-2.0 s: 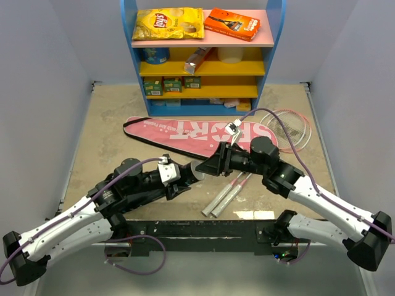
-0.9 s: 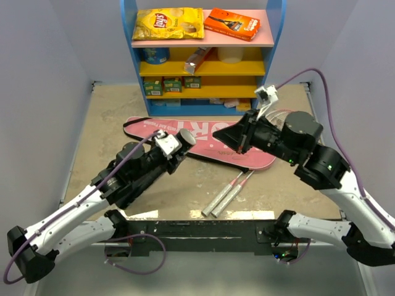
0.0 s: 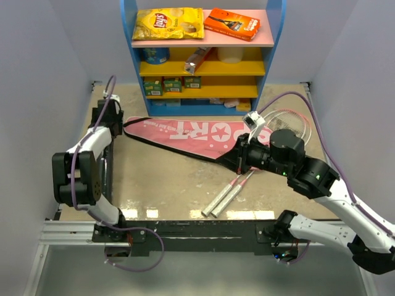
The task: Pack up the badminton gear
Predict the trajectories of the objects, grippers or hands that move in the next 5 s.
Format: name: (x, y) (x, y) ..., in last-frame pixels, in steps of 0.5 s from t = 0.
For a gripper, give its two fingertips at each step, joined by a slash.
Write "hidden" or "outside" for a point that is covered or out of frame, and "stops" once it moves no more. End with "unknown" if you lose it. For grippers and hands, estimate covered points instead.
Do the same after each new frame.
black shuttlecock tube: (106, 162) (89, 162) (79, 167) (72, 171) stops
pink racket bag: (209, 140) (209, 140) (209, 140) (209, 140) (208, 140) (207, 137) (207, 132) (195, 147) (191, 163) (203, 168) (206, 168)
robot's left gripper: (97, 128)/(113, 129) (82, 129)/(103, 128) (122, 97)/(144, 105) (191, 134)/(199, 153) (190, 143)/(196, 160) (193, 151)/(193, 151) (194, 134)/(194, 134) (188, 138)/(188, 138) (201, 163)/(201, 163) (210, 165)/(210, 165) (215, 165)/(215, 165)
robot's right gripper: (216, 159)/(216, 159) (217, 166)/(219, 164) (217, 169)/(221, 166) (233, 174)/(240, 171) (240, 182)/(247, 182) (239, 184)/(246, 183) (241, 184)/(246, 183) (234, 181)/(243, 180) (219, 167)/(226, 169) (219, 170)/(226, 175) (218, 166)/(225, 173)

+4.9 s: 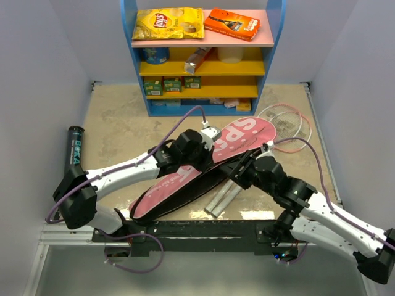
pink racket bag: (206, 168) (206, 170) (207, 171) (209, 167) (213, 163) (221, 160) (218, 164) (218, 164) (218, 162) (218, 161) (217, 159)
robot's left gripper: (214, 164)/(214, 164) (215, 167)/(215, 167) (215, 167)/(215, 167) (200, 156)/(213, 172) (183, 166)/(198, 182) (176, 168)/(192, 182) (178, 170)/(192, 184) (181, 178)/(193, 191) (184, 182)/(193, 193) (190, 189)/(190, 189) (189, 182)/(189, 182)
robot's right gripper: (220, 167)/(227, 174) (218, 161)/(225, 169) (221, 159)/(221, 160) (224, 148)/(224, 148) (229, 143)/(229, 143) (234, 141)/(234, 141) (235, 143)/(235, 143) (234, 143)/(234, 143) (233, 143)/(233, 143) (234, 142)/(234, 142) (227, 134)/(235, 139)

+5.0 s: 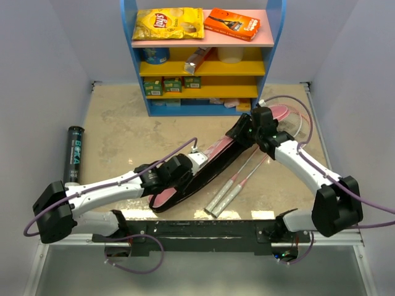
pink racket bag: (216, 160) (225, 154) (210, 154) (186, 160) (184, 161) (183, 161) (182, 162) (181, 162) (186, 160) (190, 159) (200, 158)
pink badminton racket: (264, 160) (264, 160) (264, 160) (264, 160) (264, 160) (264, 160) (265, 155) (272, 144) (282, 142) (275, 138) (263, 148)
robot's left gripper: (189, 182)/(189, 182) (195, 162)/(195, 162) (177, 150)/(177, 150) (154, 155)/(154, 155) (148, 160)/(148, 160) (149, 159)/(149, 159) (150, 159)/(150, 159) (149, 160)/(149, 160) (154, 157)/(154, 157) (157, 157)/(157, 157) (164, 155)/(164, 155)
robot's right gripper: (227, 134)/(234, 139) (246, 139)/(256, 144) (255, 158)/(264, 164) (257, 166)/(265, 171) (254, 152)/(261, 156) (254, 149)/(260, 153) (256, 151)/(256, 151) (269, 142)/(269, 142) (274, 151)/(275, 151) (269, 144)/(269, 144) (258, 155)/(258, 155)

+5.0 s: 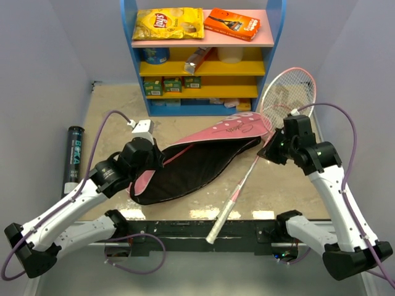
pink racket bag: (199, 158) (213, 154) (225, 147) (231, 143) (233, 143) (229, 149) (220, 159) (215, 162) (228, 154) (232, 150) (229, 153)
pink badminton racket: (264, 147) (250, 171) (252, 191) (247, 199) (238, 203) (232, 198) (230, 178) (229, 167) (240, 163) (243, 161) (239, 163)
pink badminton racket: (257, 157) (259, 157) (261, 158) (261, 158) (261, 158) (261, 158) (261, 158) (261, 158) (263, 160) stops
robot's left gripper: (163, 155)/(163, 155) (174, 151)/(174, 151) (188, 144)/(188, 144) (195, 137)/(195, 137) (199, 134)/(199, 134) (191, 156)/(191, 156) (182, 178)/(182, 178) (178, 188)/(178, 188) (189, 171)/(189, 171) (193, 166)/(193, 166) (190, 169)/(190, 169)
robot's right gripper: (259, 154)/(259, 154) (247, 173)/(247, 173) (251, 194)/(251, 194) (247, 202)/(247, 202) (238, 208)/(238, 208) (231, 199)/(231, 199) (229, 183)/(229, 183) (222, 163)/(229, 165) (218, 166)/(227, 168) (215, 188)/(225, 191) (215, 186)/(222, 190)

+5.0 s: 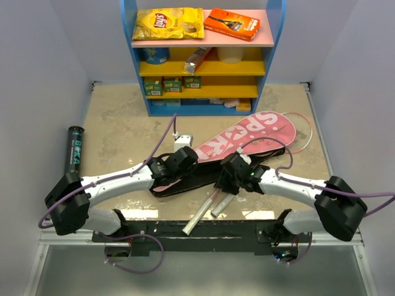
pink racket bag: (229, 153) (233, 154) (238, 155) (239, 156) (239, 157) (239, 158) (237, 156) (237, 156) stops
pink badminton racket: (239, 163) (246, 161) (252, 158) (253, 157) (250, 156) (247, 156) (246, 156) (246, 156) stops
pink badminton racket: (264, 161) (264, 161) (264, 161) (265, 163) (268, 165) stops
robot's left gripper: (190, 170)/(190, 170) (189, 172)/(189, 172) (204, 182)/(204, 182) (216, 186)/(216, 186) (217, 187)/(217, 187) (210, 189)/(210, 189) (208, 185)/(208, 185) (206, 181)/(206, 181) stops
robot's right gripper: (215, 186)/(222, 190) (217, 188)/(217, 188) (233, 180)/(233, 180) (238, 178)/(238, 179) (232, 173)/(232, 174) (237, 157)/(243, 162) (239, 169)/(245, 174) (234, 181)/(241, 185) (214, 188)/(219, 192) (206, 190)/(211, 194) (204, 189)/(209, 193)

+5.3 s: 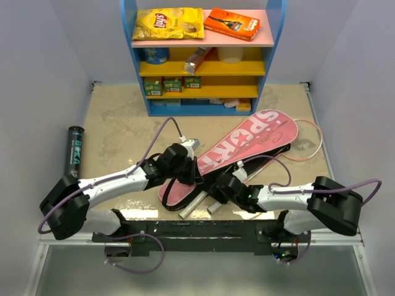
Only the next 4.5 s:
pink badminton racket: (241, 157) (239, 155) (236, 160) (236, 160) (235, 160) (234, 160) (235, 158) (236, 156) stops
robot's left gripper: (203, 181)/(203, 181) (201, 183)/(201, 183) (200, 190)/(200, 190) (200, 190)/(200, 190) (200, 189)/(200, 189) (200, 190)/(200, 190) (202, 188)/(202, 188) (203, 187)/(203, 187) stops
robot's right gripper: (204, 189)/(209, 193) (203, 188)/(204, 188) (208, 183)/(208, 183) (209, 182)/(214, 186) (203, 185)/(208, 189) (204, 186)/(205, 187) (207, 181)/(207, 181) (205, 176)/(206, 177) stops

